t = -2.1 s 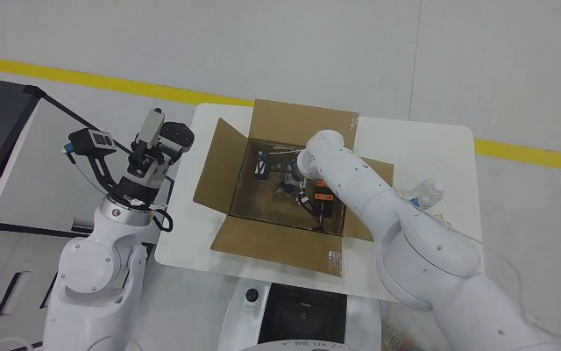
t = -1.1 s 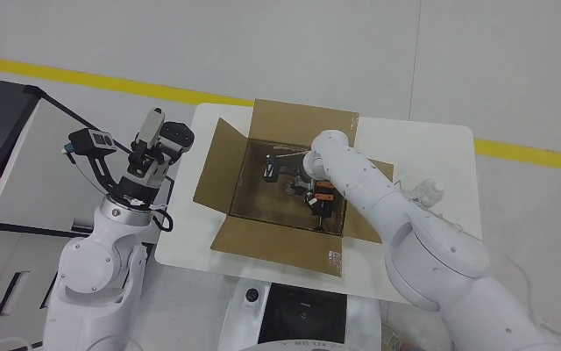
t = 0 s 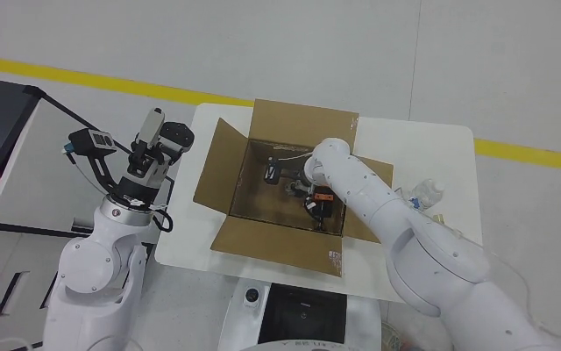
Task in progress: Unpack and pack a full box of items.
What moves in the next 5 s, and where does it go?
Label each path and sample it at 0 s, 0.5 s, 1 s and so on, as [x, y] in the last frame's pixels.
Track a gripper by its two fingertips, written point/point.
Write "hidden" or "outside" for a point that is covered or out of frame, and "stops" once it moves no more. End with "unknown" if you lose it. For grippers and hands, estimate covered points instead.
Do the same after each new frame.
round metal flange: [293, 189] [293, 189] [293, 190] [294, 190] [295, 195] [295, 197] [294, 196] [289, 189] [284, 180] [290, 178] [299, 173]
robot's right gripper: [290, 197]/[294, 180] [292, 192]/[294, 185] [290, 190]/[292, 183] [292, 194]/[294, 187] [293, 205]/[297, 186] [291, 207]/[294, 189] [293, 202]/[295, 194] [286, 193]/[287, 185] [279, 187]/[280, 178] [285, 186]/[287, 177] [296, 178]/[299, 169]

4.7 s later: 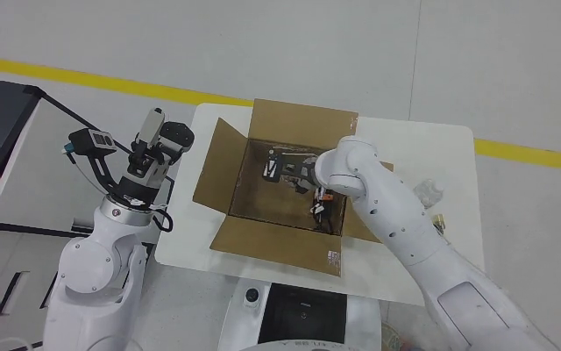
round metal flange: [294, 178] [302, 170] [310, 163] [317, 160] [326, 158] [342, 161] [358, 164] [379, 173] [411, 204] [413, 225] [415, 246]
robot's right gripper: [290, 183]/[292, 174] [296, 178]/[299, 169] [296, 178]/[299, 169] [296, 178]/[299, 169] [300, 168]/[304, 158] [331, 159]/[338, 148] [365, 171]/[374, 160] [373, 181]/[382, 172] [416, 213]/[426, 207] [424, 248]/[434, 242] [421, 258]/[430, 254]

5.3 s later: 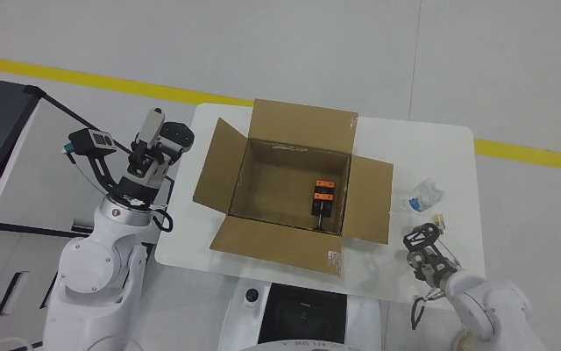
robot's right gripper: [412, 261]/[421, 257] [406, 261]/[414, 257] [405, 260]/[413, 256] [407, 263]/[416, 259] [406, 262]/[420, 257] [429, 245]/[449, 239] [427, 190]/[445, 176] [297, 167]/[304, 152] [280, 182]/[288, 163] [304, 192]/[308, 180] [312, 198]/[315, 185]

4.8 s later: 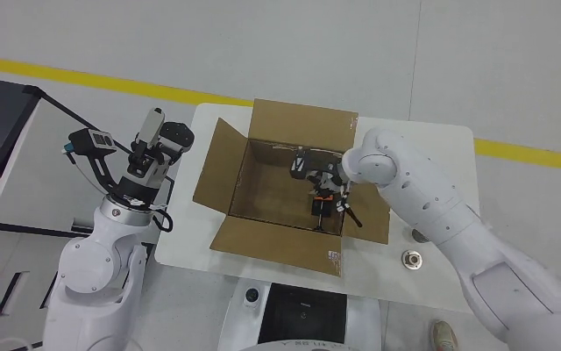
black and orange vise: [323, 202] [323, 202] [323, 202] [323, 203] [304, 195] [289, 183] [315, 181] [357, 190] [389, 190] [456, 244] [475, 266]
robot's right gripper: [309, 196]/[312, 184] [314, 191]/[317, 178] [315, 193]/[317, 180] [319, 194]/[320, 183] [303, 180]/[303, 178] [284, 164]/[284, 163] [326, 154]/[327, 153] [389, 178]/[391, 177] [394, 177]/[396, 176] [480, 231]/[482, 230] [498, 263]/[501, 262]

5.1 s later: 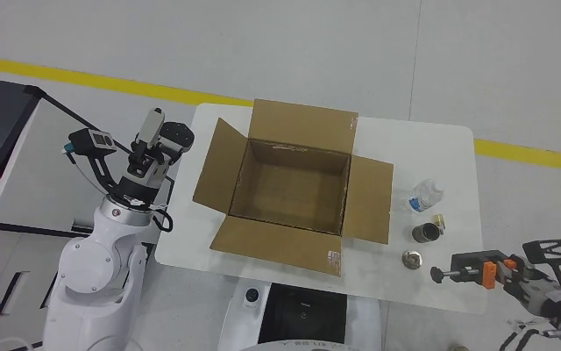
round metal flange: [412, 260] [412, 260] [412, 260] [411, 259] [408, 255] [401, 252] stops
black and orange vise: [476, 269] [469, 279] [454, 286] [439, 283] [431, 270] [423, 261] [424, 264] stops
robot's right gripper: [498, 263]/[501, 262] [497, 271]/[499, 271] [475, 287]/[476, 287] [459, 281]/[460, 281] [451, 267]/[452, 267] [442, 258]/[443, 258] [443, 264]/[444, 264] [435, 262]/[449, 263] [452, 245]/[471, 246] [497, 210]/[521, 209] [463, 216]/[510, 215]

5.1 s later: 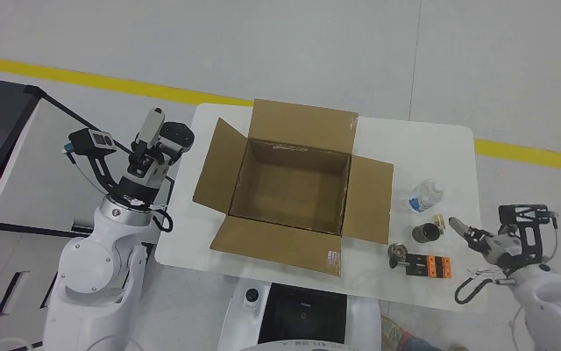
clear plastic bag with blue label: [424, 196] [424, 196] [424, 196] [424, 196] [424, 196] [422, 194] [418, 189] [418, 187] [421, 184] [429, 171] [414, 153]
robot's right gripper: [447, 220]/[501, 219] [413, 204]/[464, 202] [409, 202]/[458, 199] [400, 199]/[446, 195] [399, 196]/[441, 192] [401, 195]/[434, 192] [408, 193]/[422, 192] [410, 192]/[424, 190] [413, 189]/[427, 187] [428, 177]/[444, 174] [380, 164]/[395, 155]

